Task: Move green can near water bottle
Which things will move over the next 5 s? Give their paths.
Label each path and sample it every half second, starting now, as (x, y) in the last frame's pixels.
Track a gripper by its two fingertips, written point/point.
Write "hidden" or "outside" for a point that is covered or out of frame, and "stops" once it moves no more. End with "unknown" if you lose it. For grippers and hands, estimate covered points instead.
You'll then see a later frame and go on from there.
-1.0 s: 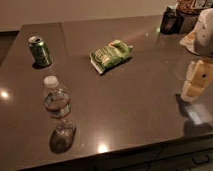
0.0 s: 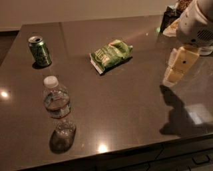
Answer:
robot gripper: (163, 33)/(167, 85) (145, 27)/(144, 73) (126, 21)/(122, 61) (112, 21)/(103, 57) (100, 21)/(88, 55) (86, 21)/(73, 52) (74, 20)/(60, 50) (62, 21)/(50, 50) (52, 22)/(40, 52) (45, 25)/(34, 55) (41, 32)/(34, 55)

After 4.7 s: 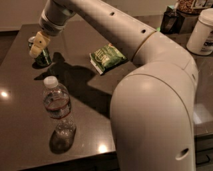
green soda can: (40, 52) (40, 52) (42, 48) (46, 43) (53, 44) (62, 48) (71, 56) (77, 64) (76, 65) (74, 75) (74, 87)
robot gripper: (43, 26)/(32, 56) (40, 35)/(34, 54) (41, 40)/(39, 50) (45, 37)/(45, 47) (52, 36)/(54, 47) (61, 39)/(65, 52) (70, 45)/(76, 60) (75, 51)/(84, 67) (74, 52)/(83, 68) (71, 61)/(82, 77) (70, 71)/(83, 88)

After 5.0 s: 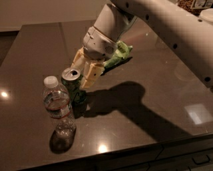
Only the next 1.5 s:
green soda can: (74, 87) (74, 88) (73, 90) (73, 91)
robot gripper: (70, 71)/(83, 88) (67, 68)/(87, 93) (65, 65)/(91, 98) (63, 63)/(94, 102)

